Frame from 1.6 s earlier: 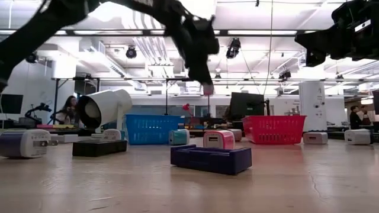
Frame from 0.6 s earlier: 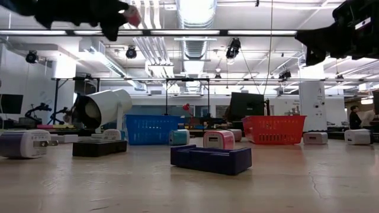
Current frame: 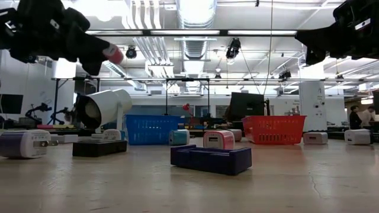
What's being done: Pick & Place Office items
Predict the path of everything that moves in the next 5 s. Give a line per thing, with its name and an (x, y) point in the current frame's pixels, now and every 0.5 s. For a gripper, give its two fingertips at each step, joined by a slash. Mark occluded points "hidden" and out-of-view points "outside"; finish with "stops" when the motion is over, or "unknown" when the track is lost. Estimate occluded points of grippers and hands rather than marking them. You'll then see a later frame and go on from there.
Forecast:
robot's left gripper: (116, 54)/(110, 47) (135, 86)/(133, 81) (149, 119)/(148, 116) (149, 117)/(147, 113) (138, 44)/(134, 38) (118, 33)/(118, 33) (114, 50)/(114, 50) (115, 57)/(114, 57) stops
robot's right gripper: (296, 36)/(296, 36) (295, 35)/(295, 35) (295, 36)/(295, 36) (295, 37)/(295, 37) (295, 37)/(295, 37) (294, 36)/(294, 36) (294, 36)/(294, 36) (294, 26)/(294, 26) (294, 43)/(294, 43) (345, 66)/(345, 66) outside

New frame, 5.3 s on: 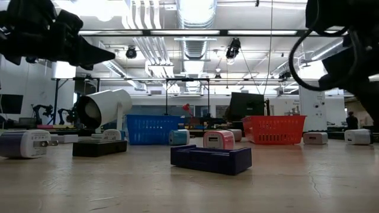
dark battery charger: hidden hidden hidden (362, 110) (332, 64) (306, 26) (298, 22) (275, 69) (272, 114) (274, 134) (275, 137)
robot's right gripper: outside outside outside outside/(358, 116) (301, 17)/(294, 24) (306, 33)/(302, 40) (299, 23)/(296, 30) (273, 69)/(273, 69) (275, 119)/(272, 118) (276, 110)/(271, 109) (250, 17)/(248, 23)

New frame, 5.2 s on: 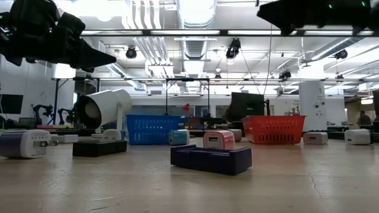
robot's left gripper: (116, 60)/(116, 60) (116, 61)/(116, 61) (116, 61)/(116, 61) (116, 60)/(116, 60) (116, 60)/(116, 60) (115, 61)/(115, 61) (113, 56)/(113, 56) (123, 50)/(123, 50) (183, 61)/(182, 61) (230, 99)/(230, 99) (236, 119)/(240, 118)
robot's right gripper: (259, 9)/(257, 14) (272, 29)/(272, 29) (278, 36)/(278, 36) (275, 47)/(275, 47) (284, 36)/(284, 36) (295, 25)/(295, 25) (300, 25)/(300, 25) (300, 25)/(300, 25) (299, 26)/(299, 26) (298, 28)/(298, 28) (297, 32)/(297, 32)

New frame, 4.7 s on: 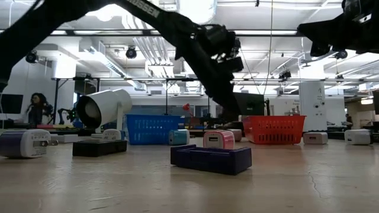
white USB wall charger: (234, 135) (234, 135) (234, 135) (234, 135) (234, 133) (230, 117) (211, 66) (147, 31) (112, 46) (108, 60) (113, 61)
robot's left gripper: (236, 112)/(238, 113) (232, 120)/(237, 121) (230, 130)/(234, 129) (230, 134)/(234, 133) (231, 139)/(232, 140) (227, 124)/(228, 124) (215, 65)/(214, 63) (150, 38)/(149, 35) (116, 54)/(114, 50) (112, 68)/(111, 65) (114, 56)/(113, 52)

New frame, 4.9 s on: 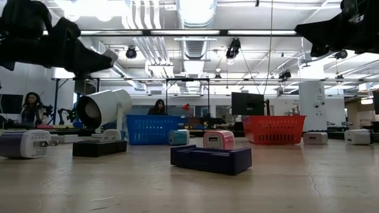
white USB wall charger: (109, 58) (130, 71) (146, 102) hidden hidden hidden hidden hidden hidden hidden hidden
blue plastic basket: (153, 129) (153, 129) (153, 129) (152, 129) (146, 129) (142, 129) stops
robot's left gripper: (113, 65)/(111, 61) (130, 71)/(130, 67) (147, 111)/(147, 109) (149, 129)/(149, 129) (148, 129)/(147, 129) (159, 77)/(158, 74) (132, 57)/(132, 57) (117, 39)/(117, 39) (120, 45)/(120, 45) (121, 40)/(120, 40) (122, 47)/(122, 47)
robot's right gripper: (295, 29)/(295, 29) (296, 26)/(296, 26) (296, 26)/(296, 26) (296, 26)/(296, 26) (295, 26)/(295, 26) (296, 22)/(296, 22) (298, 16)/(298, 16) (296, 19)/(296, 19) (294, 21)/(294, 21) stops

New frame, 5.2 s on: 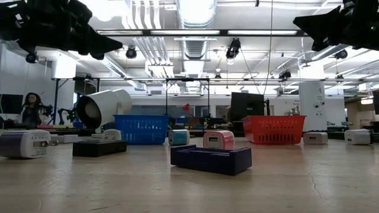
robot's left gripper: (122, 46)/(122, 46) (123, 45)/(123, 45) (125, 47)/(125, 47) (127, 47)/(127, 47) (127, 46)/(127, 46) (127, 47)/(127, 46) (129, 52)/(129, 52) (130, 54)/(130, 54) (129, 57)/(129, 57) stops
robot's right gripper: (293, 21)/(293, 21) (289, 26)/(289, 26) (285, 28)/(285, 28) (283, 30)/(283, 30) (280, 33)/(280, 33) (248, 32)/(248, 34) (218, 31)/(219, 34) (224, 24)/(224, 28) (210, 1)/(213, 9) (224, 38)/(235, 50) (227, 72)/(249, 80)

